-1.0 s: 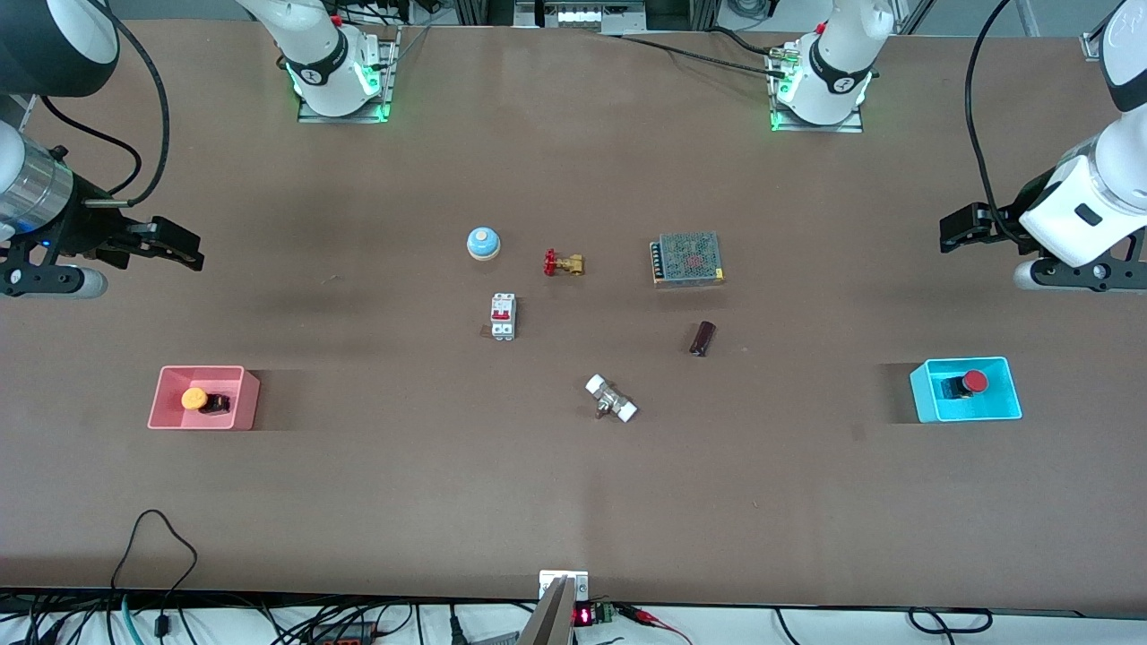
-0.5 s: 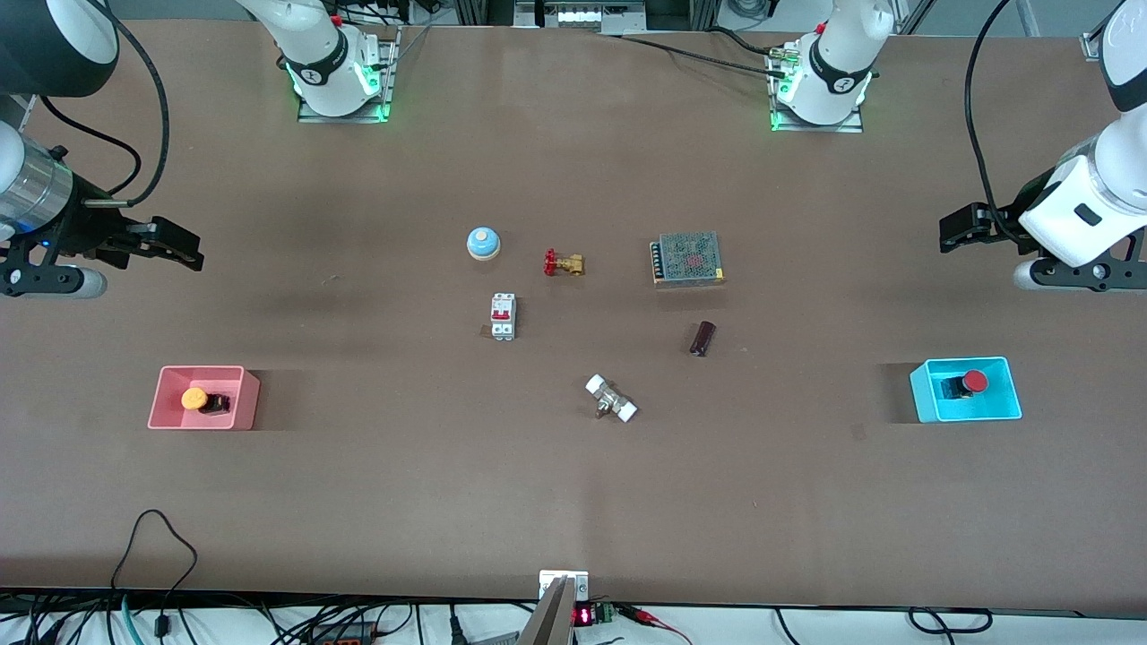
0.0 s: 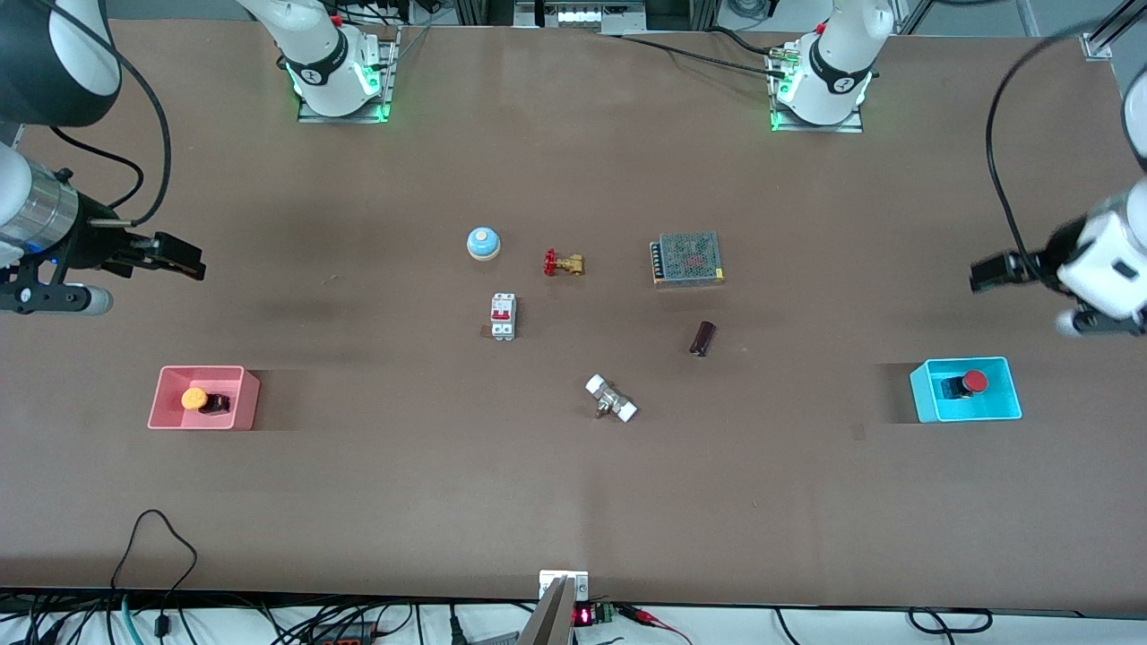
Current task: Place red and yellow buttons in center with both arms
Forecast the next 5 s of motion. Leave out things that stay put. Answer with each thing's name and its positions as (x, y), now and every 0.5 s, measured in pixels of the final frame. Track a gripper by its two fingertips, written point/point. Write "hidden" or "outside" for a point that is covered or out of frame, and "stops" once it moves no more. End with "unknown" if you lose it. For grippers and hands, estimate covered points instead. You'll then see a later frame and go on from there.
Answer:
red push button: (968, 383) (968, 383) (968, 383) (968, 383) (968, 383) (970, 384) (975, 383) (985, 346) (877, 315) (790, 312) (764, 312)
robot's left gripper: (974, 284)/(1043, 280) (983, 351)/(1042, 343) (970, 379)/(1023, 376) (955, 387)/(1004, 384) (947, 388)/(992, 385) (946, 386)/(975, 384) (967, 387)/(985, 386) (978, 342)/(999, 343) (866, 314)/(885, 315) (786, 316)/(804, 316) (760, 315)/(777, 315)
robot's right gripper: (132, 271)/(198, 274) (133, 317)/(196, 322) (149, 357)/(206, 363) (147, 372)/(204, 375) (141, 388)/(198, 384) (159, 396)/(213, 391) (164, 402)/(217, 395) (167, 407)/(219, 400) (175, 410)/(227, 403) (181, 410)/(224, 404) (195, 410)/(216, 407)

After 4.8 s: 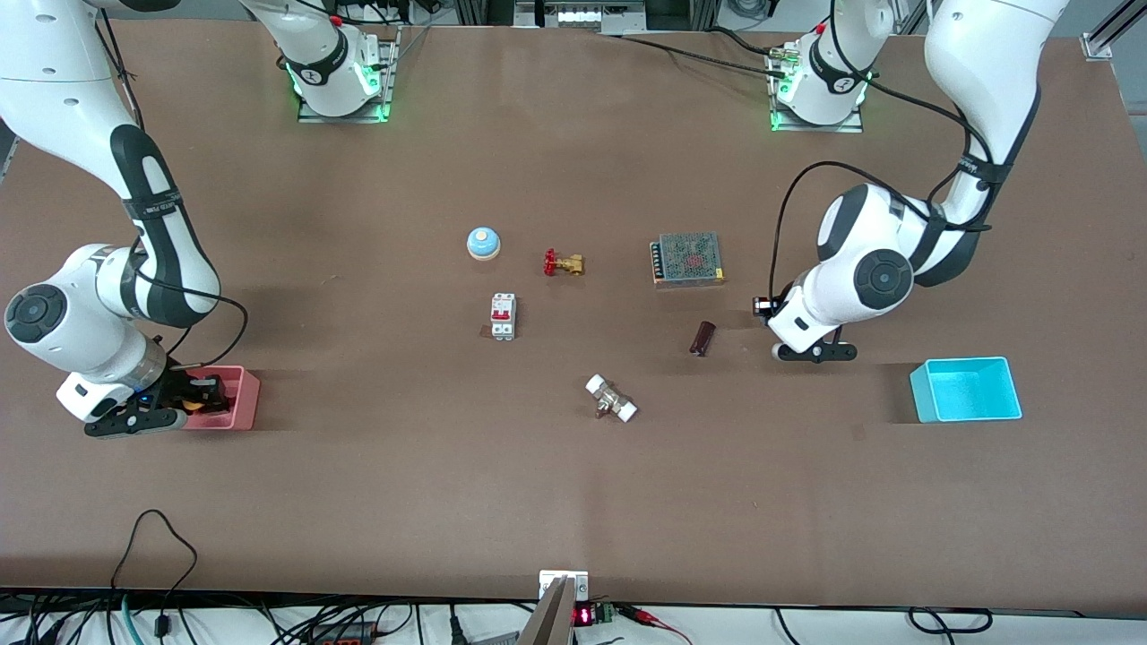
yellow push button: (204, 400) (206, 398) (263, 364) (319, 330) (371, 331) (381, 343) stops
robot's left gripper: (764, 312)/(781, 312) (756, 316)/(773, 316) (755, 315)/(793, 314) (808, 319)/(865, 317) (889, 323)/(959, 324) (933, 283)/(1013, 291) (941, 220)/(1015, 233) (930, 211)/(1002, 225) (935, 213)/(1008, 226) stops
robot's right gripper: (189, 410)/(220, 406) (195, 409)/(216, 406) (174, 368)/(196, 364) (286, 334)/(309, 331) (362, 344)/(383, 342) (373, 358)/(393, 356) (377, 363)/(399, 360) (357, 369)/(406, 363) (269, 359)/(322, 353) (145, 281)/(211, 274) (117, 255)/(185, 250)

